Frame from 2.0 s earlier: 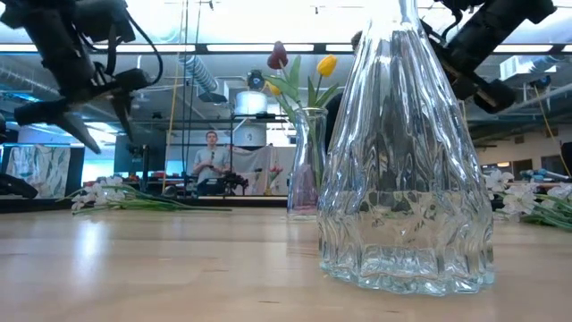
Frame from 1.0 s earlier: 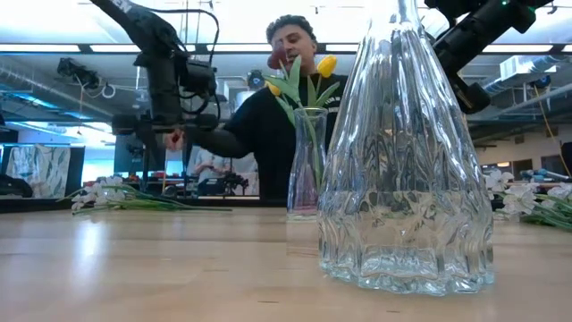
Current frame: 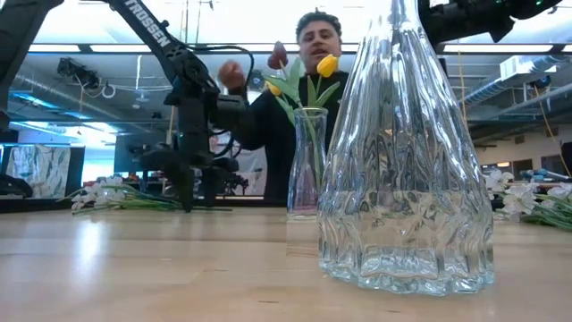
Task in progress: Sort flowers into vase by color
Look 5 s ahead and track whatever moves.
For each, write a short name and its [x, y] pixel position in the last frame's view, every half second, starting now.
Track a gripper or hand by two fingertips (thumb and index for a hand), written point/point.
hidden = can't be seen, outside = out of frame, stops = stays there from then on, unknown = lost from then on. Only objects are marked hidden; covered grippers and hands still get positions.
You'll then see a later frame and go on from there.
white flower sprig: [134, 196] [134, 196] [145, 193] [169, 159] [182, 136] [186, 124] hidden hidden hidden hidden hidden
pink tulip: [105, 203] [105, 203] [117, 204] [125, 203] stops
hand on the left: [240, 70]/[232, 63] [249, 71]/[244, 64] outside [260, 86]/[254, 81] [273, 102]/[270, 101] [294, 128]/[296, 134] [295, 131]/[297, 138] [295, 134]/[297, 142] [294, 140]/[296, 148] outside outside
robot's left gripper: [188, 211]/[208, 210] [169, 211]/[188, 212] [183, 208]/[185, 208] [165, 143]/[165, 143] [170, 110]/[170, 110] [182, 99]/[183, 99] [226, 43]/[227, 42] outside outside outside outside
robot's right gripper: [371, 28]/[375, 48] [373, 2]/[373, 24] outside/[375, 16] outside/[378, 14] outside/[381, 17] outside/[383, 18] [389, 3]/[385, 26] [389, 26]/[387, 48] [385, 74]/[389, 91] [384, 83]/[390, 98] [383, 84]/[390, 99]

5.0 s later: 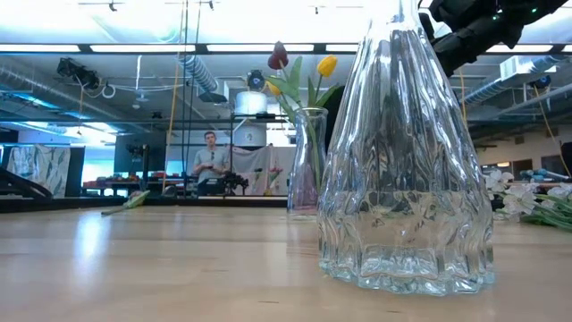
large ribbed glass vase: [405, 165] [405, 165] [405, 165] [405, 165] [405, 165] [405, 165] [405, 165] [405, 165] [405, 165] [405, 165] [393, 165]

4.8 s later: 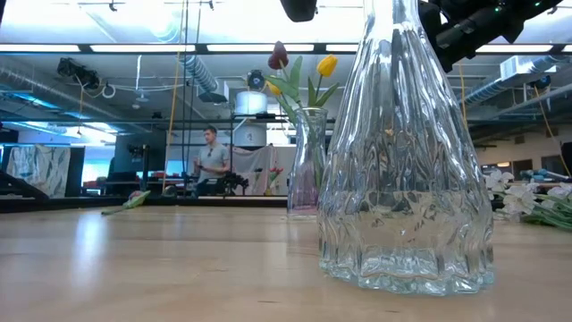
white flower sprig: hidden [358, 17] [366, 21] [344, 27] [343, 76] [352, 118] [349, 118] stops
large ribbed glass vase: [405, 165] [374, 164] [381, 161] [351, 158] stops
robot's left gripper: outside outside outside outside outside outside [253, 24]/outside [169, 66]/[183, 22] [127, 102]/[170, 76] stops
robot's right gripper: [381, 78]/[386, 92] [381, 78]/[386, 92] [382, 78]/[386, 92] [382, 79]/[386, 93] [381, 80]/[386, 94] [381, 80]/[386, 94] [382, 81]/[386, 94] [381, 80]/[386, 94] [381, 81]/[387, 95] [381, 81]/[387, 95] [400, 75]/[414, 91]

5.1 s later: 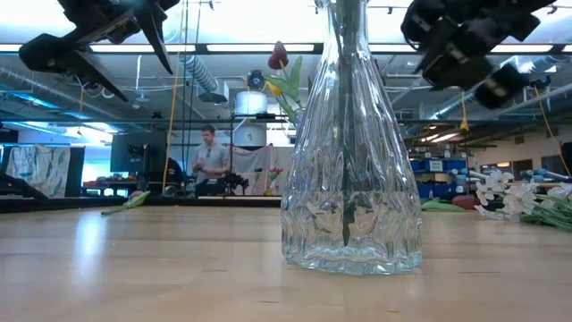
robot's left gripper: [129, 101]/[172, 74] [132, 100]/[171, 74] [133, 100]/[170, 74] [126, 101]/[164, 75] [119, 102]/[158, 75] [112, 102]/[151, 75] [93, 101]/[135, 71] [109, 88]/[151, 50] [119, 80]/[161, 38] [129, 72]/[171, 27] [126, 69]/[168, 23]
robot's right gripper: [415, 70]/[433, 85] outside [525, 118]/outside outside outside outside outside outside outside outside outside

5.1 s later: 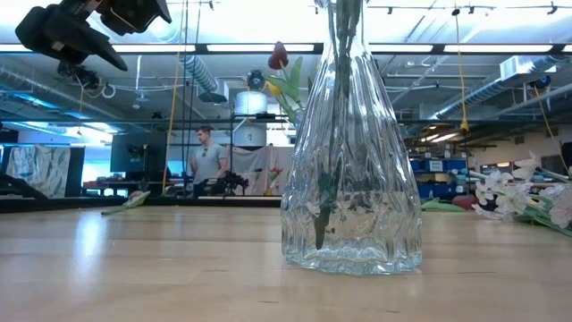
white flower sprig: [551, 195] [548, 194] [542, 194] [533, 144] [514, 79] hidden hidden hidden hidden hidden [388, 19]
robot's left gripper: [125, 69]/[168, 22] [126, 68]/[169, 20] [130, 64]/[172, 16] [133, 63]/[174, 14] [140, 62]/[180, 12] [156, 52]/[194, 1] [179, 48]/outside outside [113, 22]/outside outside [233, 16]/outside
robot's right gripper: outside outside outside outside [539, 35]/[539, 35] outside outside outside outside outside outside

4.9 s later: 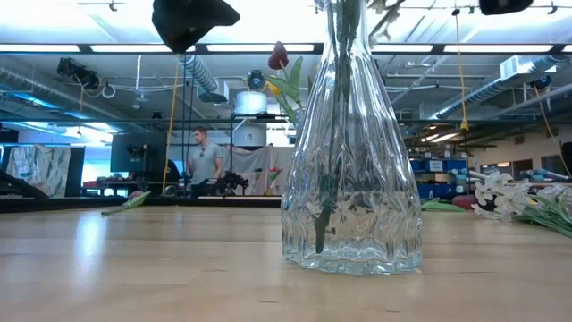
white flower sprig: [336, 118] [336, 118] [336, 118] [336, 118] [336, 119] [336, 120] [349, 121] [372, 121] [385, 122] stops
large ribbed glass vase: [349, 155] [349, 155] [349, 155] [349, 155] [349, 155] [349, 155] [362, 154] [382, 153] [393, 154] [391, 157] [388, 160]
white flower sprig: [387, 17] [394, 25] [416, 17] [436, 6] hidden hidden hidden hidden hidden hidden hidden
robot's left gripper: [236, 19]/outside [231, 9]/outside outside [243, 8]/outside [243, 8]/outside [244, 15]/outside [255, 39]/outside [312, 66]/outside [326, 94]/[343, 11] [326, 78]/outside [325, 76]/outside

